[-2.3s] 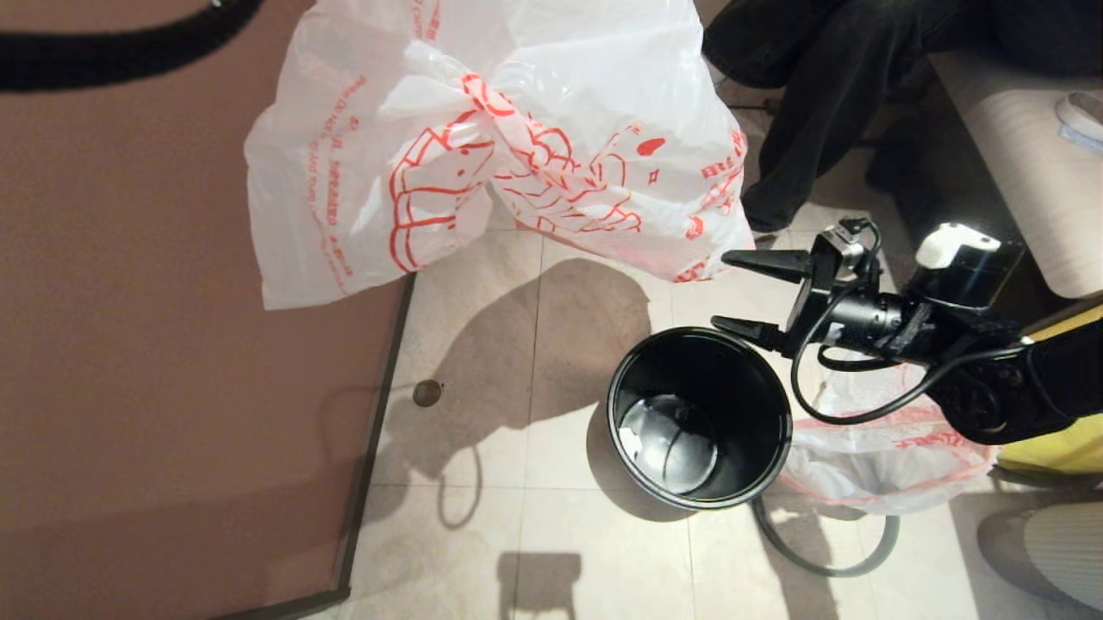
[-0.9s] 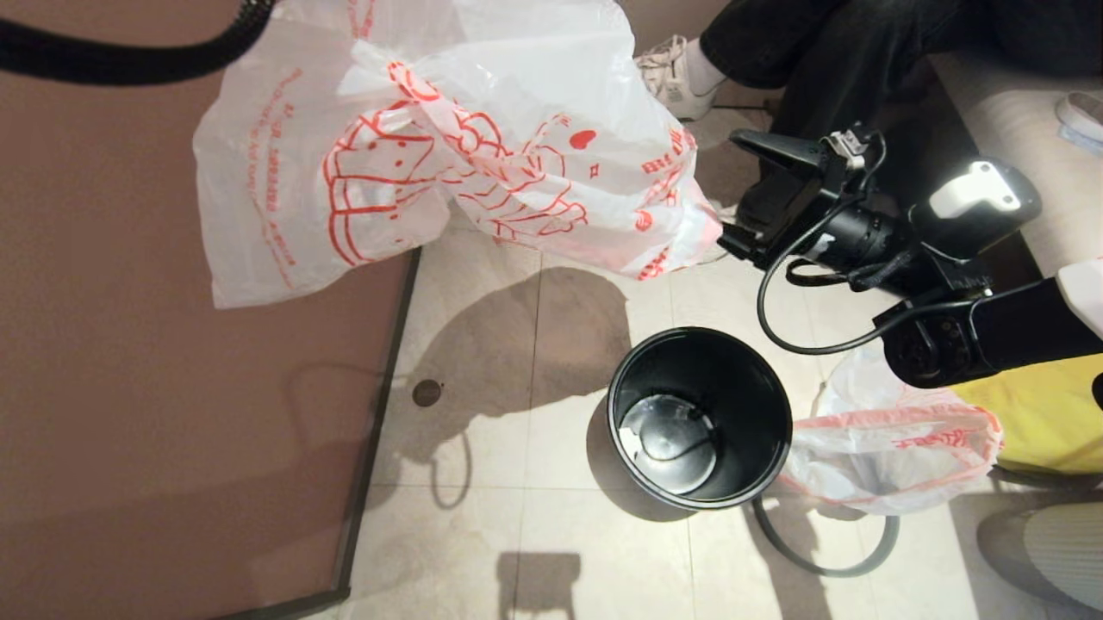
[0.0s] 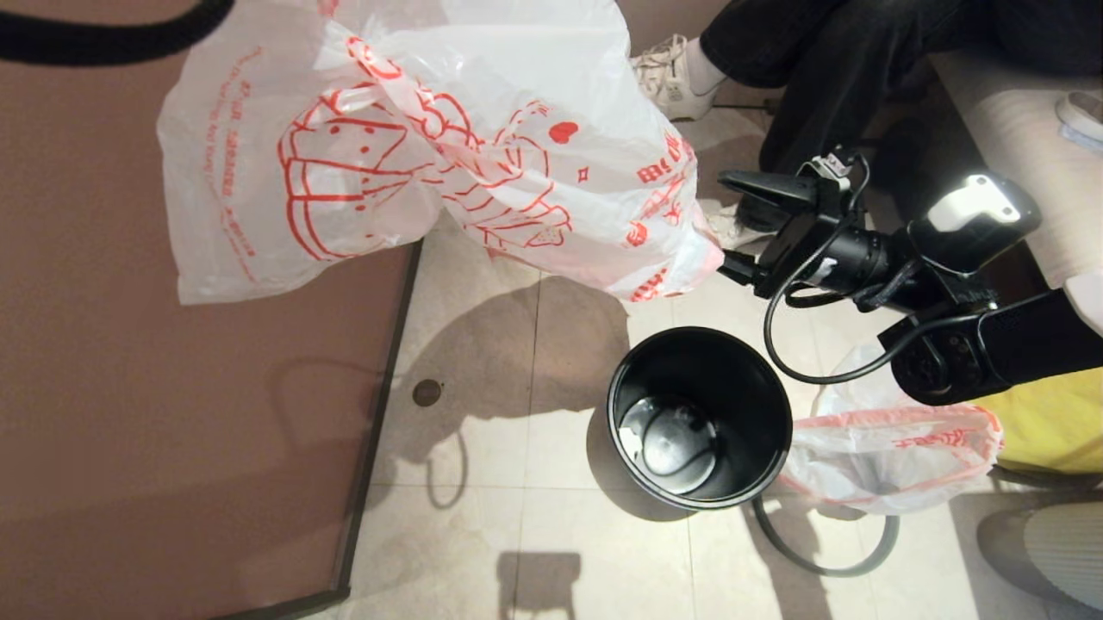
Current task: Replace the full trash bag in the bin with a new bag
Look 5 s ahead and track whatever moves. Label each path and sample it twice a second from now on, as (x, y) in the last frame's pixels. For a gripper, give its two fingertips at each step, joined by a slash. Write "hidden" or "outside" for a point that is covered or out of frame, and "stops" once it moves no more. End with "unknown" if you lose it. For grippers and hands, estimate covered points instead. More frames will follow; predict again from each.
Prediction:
white plastic bag with red cartoon print: (431, 134) (447, 141) (502, 162) (627, 252) (819, 302) (854, 320) (841, 320) (839, 308) (875, 300) (869, 308) (877, 333)
robot's left gripper: outside outside outside outside/(513, 10) (387, 191)/(475, 218) (398, 331)/(481, 346) (442, 342)/(528, 355) (445, 328)/(538, 341) (436, 294)/(536, 304) (413, 280)/(519, 289) (401, 294)/(508, 303)
robot's right gripper: (720, 169)/(688, 237) (703, 198)/(702, 200) (764, 179)/(763, 182) (863, 183)/(861, 186) (1090, 86)/(1087, 90) outside outside outside outside (1036, 164)/(1035, 166) (983, 271)/(984, 273)

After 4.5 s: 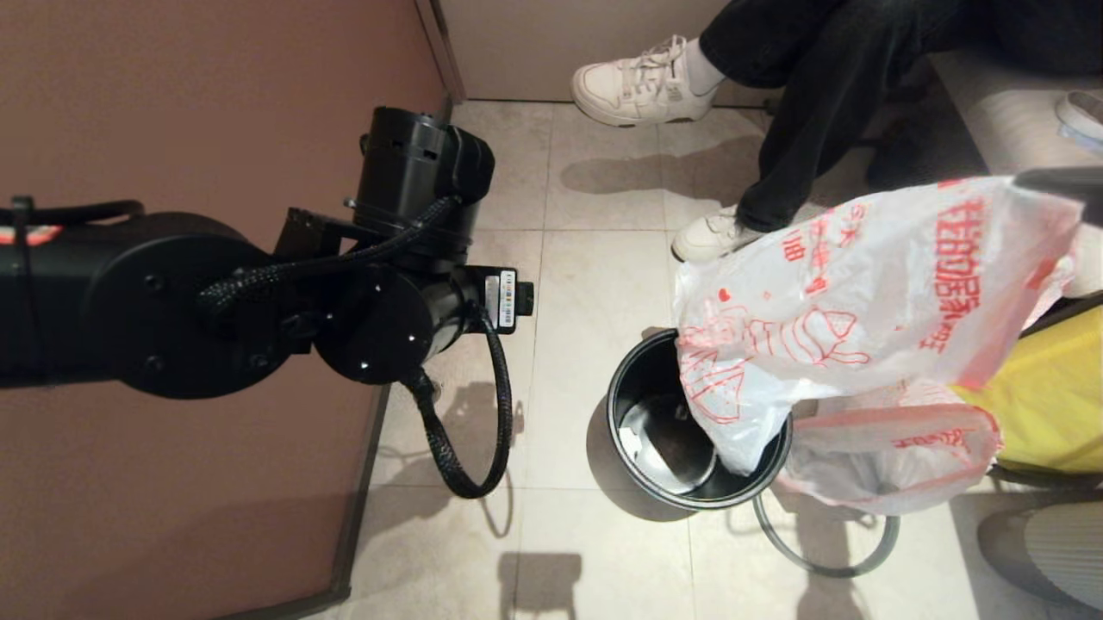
white plastic bag with red cartoon print: (869, 308) (878, 333) (885, 340) (874, 359) (867, 386) (860, 414) (841, 423) (813, 417) (802, 419) (807, 431) (811, 439)
robot's left gripper: (412, 280)/(517, 289) (401, 297)/(507, 306) (429, 331)/(526, 333) (458, 338)/(537, 339) (477, 346)/(545, 343) (512, 298)/(579, 287) (543, 285)/(609, 269) (553, 306)/(620, 290) (577, 343)/(644, 321) (597, 333)/(669, 310) (626, 329)/(669, 315)
robot's right gripper: (1018, 179)/(1017, 182) (989, 273)/(991, 274) (1037, 250)/(1039, 250) (949, 295)/(951, 295) (822, 362)/(824, 362) (968, 509)/(970, 508) (974, 580)/(976, 578) (923, 541)/(925, 540) (902, 538)/(904, 537) (915, 561)/(917, 560) (919, 572)/(921, 571)

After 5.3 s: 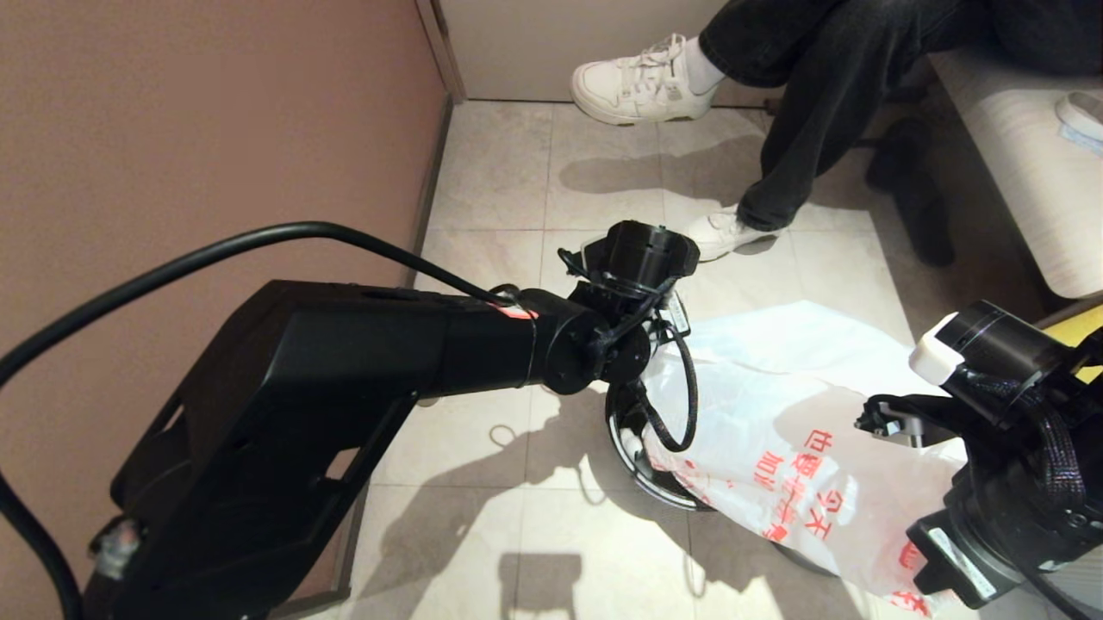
white plastic bag with red cartoon print: (812, 441) (811, 445) (811, 449) (796, 449) (770, 434) (769, 428) (761, 418) (748, 410) (745, 416) (748, 427) (751, 428)
robot's left gripper: (614, 327)/(672, 308) (637, 321)/(655, 316) (662, 364)/(664, 364) (663, 380)/(664, 380) (636, 376)/(637, 376) (634, 331)/(635, 331) (563, 345)/(564, 345) (549, 375)/(550, 375) (546, 387)/(547, 387) (542, 388)/(543, 388) (537, 381)/(538, 381)
robot's right gripper: (921, 577)/(922, 576) (925, 579)/(927, 578) (925, 582)/(927, 581) (897, 576)/(899, 576) (867, 530)/(869, 529) (879, 511)/(881, 511) (832, 471)/(834, 470) (769, 414)/(770, 414) (695, 361)/(697, 361) (649, 381)/(650, 380) (616, 379)/(617, 379)

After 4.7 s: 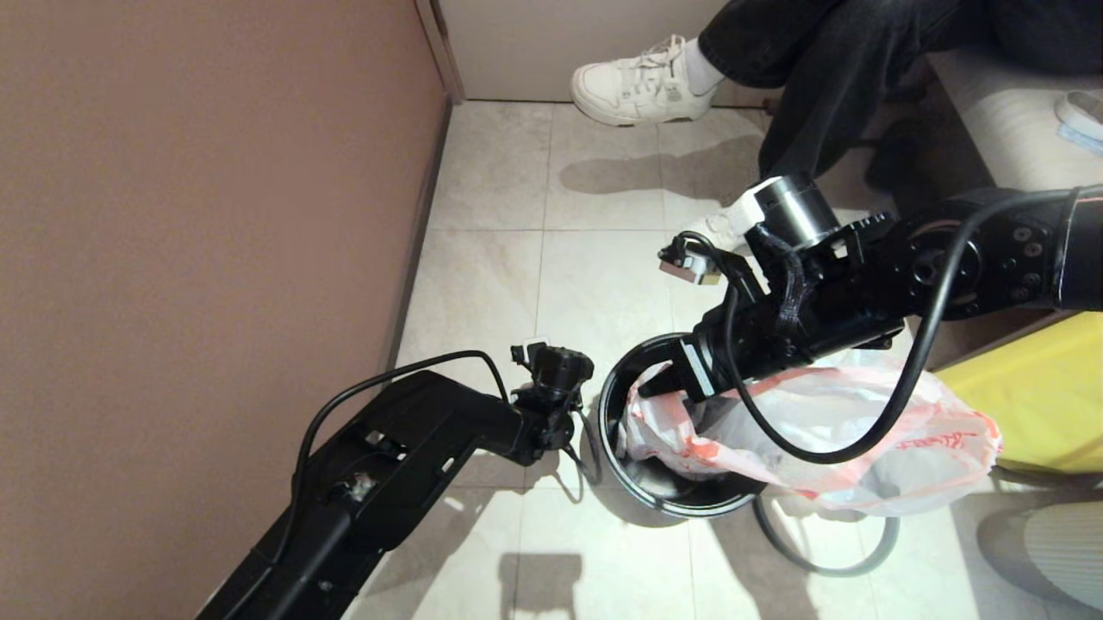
white plastic bag with red cartoon print: (750, 431) (752, 427) (762, 420) (767, 428) stops
robot's left gripper: (542, 385)/(543, 385) (535, 380)/(536, 380) (535, 380)/(536, 379) (535, 380)/(536, 379) (549, 337)/(550, 337) (543, 332)/(545, 332) (594, 364)/(596, 364) (627, 356)/(681, 364) (614, 408)/(702, 431) (597, 403)/(694, 427) (642, 396)/(759, 436)
robot's right gripper: (643, 387)/(644, 387) (609, 376)/(611, 375) (609, 371)/(643, 359) (787, 396)/(853, 374) (982, 503)/(985, 502) (1045, 603)/(1047, 603) outside outside outside outside outside

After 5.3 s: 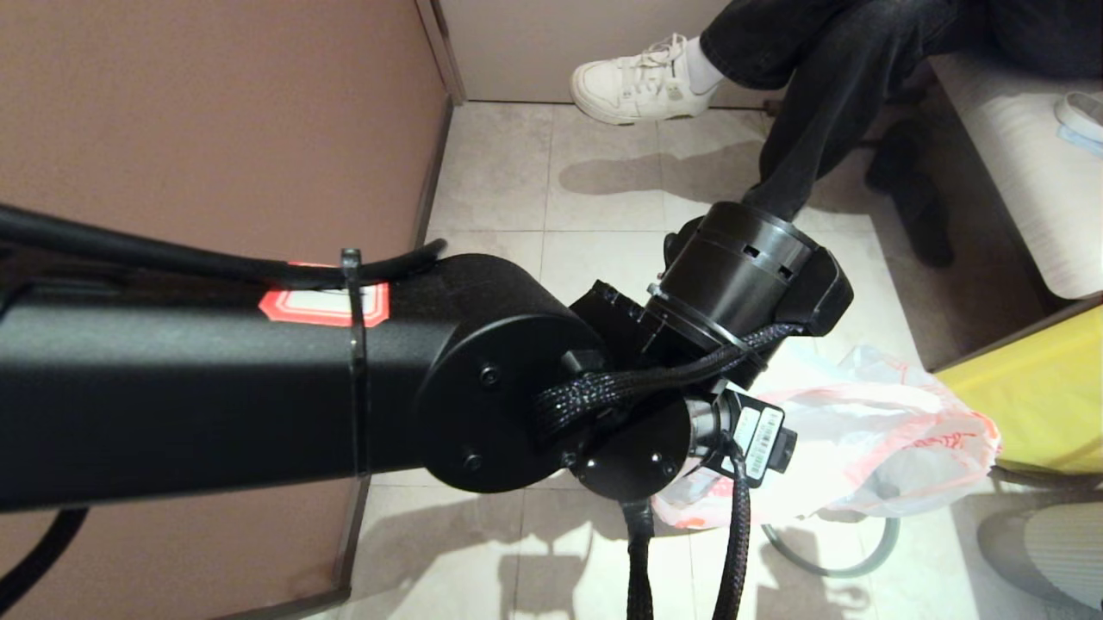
white plastic bag with red cartoon print: (772, 434) (774, 434) (771, 434) (773, 430) (771, 435) (769, 434) (767, 428) (764, 423) (751, 417) (738, 411) (728, 407)
robot's left gripper: (654, 383)/(766, 431) (649, 365)/(733, 429) (664, 334)/(762, 401) (675, 371)/(772, 452) (675, 400)/(767, 485) (654, 375)/(736, 440) (633, 380)/(708, 436) (633, 389)/(635, 390) (620, 371)/(621, 372) (612, 343)/(614, 343) (595, 340)/(596, 340)
robot's right gripper: outside (929, 469)/(930, 469) (872, 444)/(873, 444) (841, 380)/(842, 380) (880, 359)/(880, 359) (853, 312)/(854, 312) (871, 301)/(872, 301) (874, 311)/(876, 311) (924, 385)/(926, 384) (925, 439)/(927, 438) (844, 455)/(879, 432)

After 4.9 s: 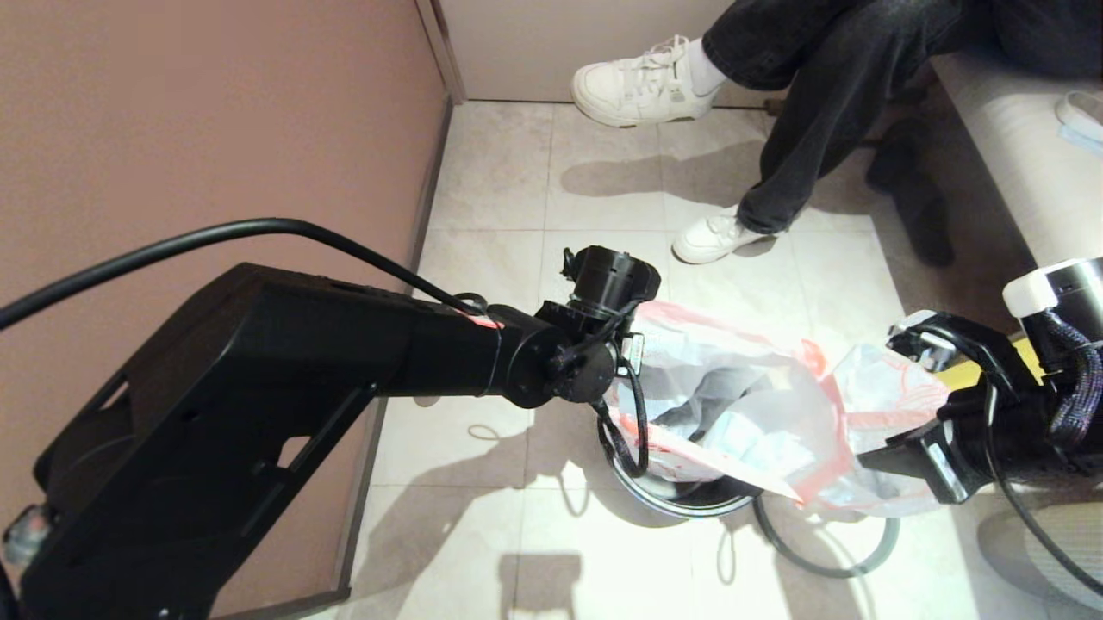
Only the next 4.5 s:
white plastic bag with red cartoon print: (729, 406) (727, 408) (726, 406) (721, 425) (716, 444) (709, 449) (702, 444) (695, 439) (692, 414) (687, 398)
black round trash bin: (681, 427) (681, 427) (681, 427) (681, 427) (681, 427) (682, 427) (683, 427) (684, 427) (692, 411) (693, 399)
robot's left gripper: (595, 340)/(597, 340) (598, 337)/(600, 337) (597, 337)/(599, 338) (586, 355)/(587, 356) (570, 402)/(571, 402) (562, 413)/(563, 413) (545, 430)/(547, 430) (543, 424)/(544, 425) (542, 385)/(544, 385) (525, 383)/(526, 383)
robot's right gripper: (864, 456)/(893, 438) (813, 463)/(856, 429) (806, 448)/(835, 430) (823, 454)/(824, 453) (819, 479)/(820, 478) (797, 479)/(798, 479) (796, 485)/(797, 485) (798, 493)/(799, 492) (791, 462)/(792, 462) (795, 443)/(796, 443)

